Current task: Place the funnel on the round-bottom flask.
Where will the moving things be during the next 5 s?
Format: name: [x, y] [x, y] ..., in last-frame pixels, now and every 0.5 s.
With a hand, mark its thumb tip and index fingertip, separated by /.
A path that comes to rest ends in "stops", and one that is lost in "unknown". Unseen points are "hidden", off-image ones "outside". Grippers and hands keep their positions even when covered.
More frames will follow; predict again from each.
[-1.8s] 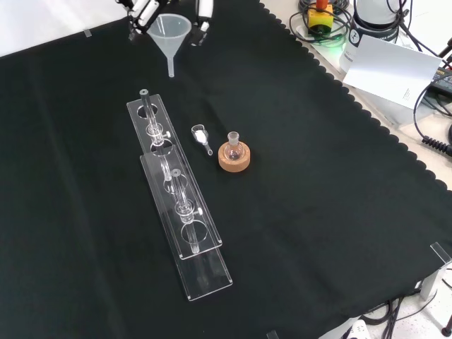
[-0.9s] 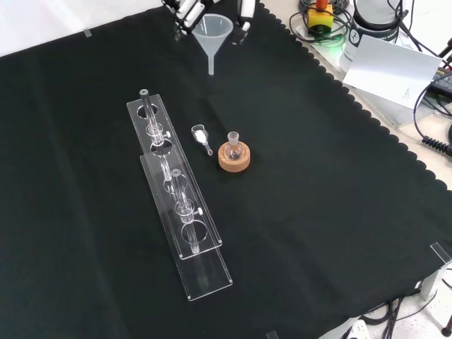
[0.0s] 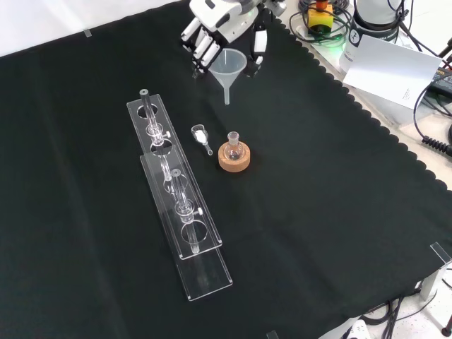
translucent plastic funnel: [227, 69] [235, 83] [240, 85] [241, 88] [242, 97] [240, 99] [238, 100] [236, 102] [235, 105] [233, 108] [230, 109]
white five-fingered robot hand: [251, 73]/[202, 72] [257, 85]/[211, 87] [262, 87]/[215, 89] [263, 91]/[216, 94] [264, 97]/[218, 105] [263, 100]/[217, 107] [261, 101]/[214, 109] [258, 102]/[212, 110] [257, 105]/[211, 113] [256, 108]/[210, 117] [252, 108]/[207, 118]

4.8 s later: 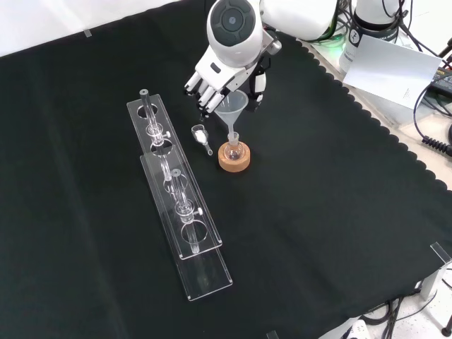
translucent plastic funnel: [230, 108] [231, 110] [230, 114] [226, 120] stops
white five-fingered robot hand: [252, 108]/[206, 117] [253, 109]/[207, 120] [254, 110]/[208, 123] [257, 111]/[210, 127] [259, 109]/[208, 125] [256, 105]/[200, 118] [251, 98]/[194, 109] [249, 98]/[192, 110] [248, 104]/[192, 117] [252, 107]/[197, 124] [257, 107]/[201, 125]

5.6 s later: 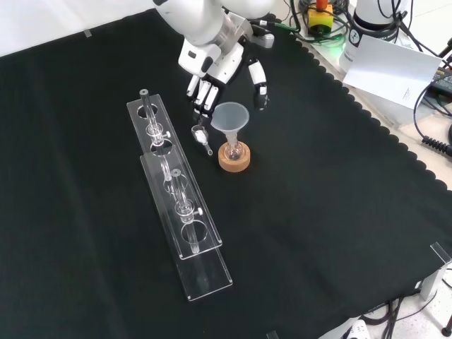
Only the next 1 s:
white five-fingered robot hand: [261, 107]/[204, 123] [262, 105]/[205, 121] [258, 99]/[201, 111]

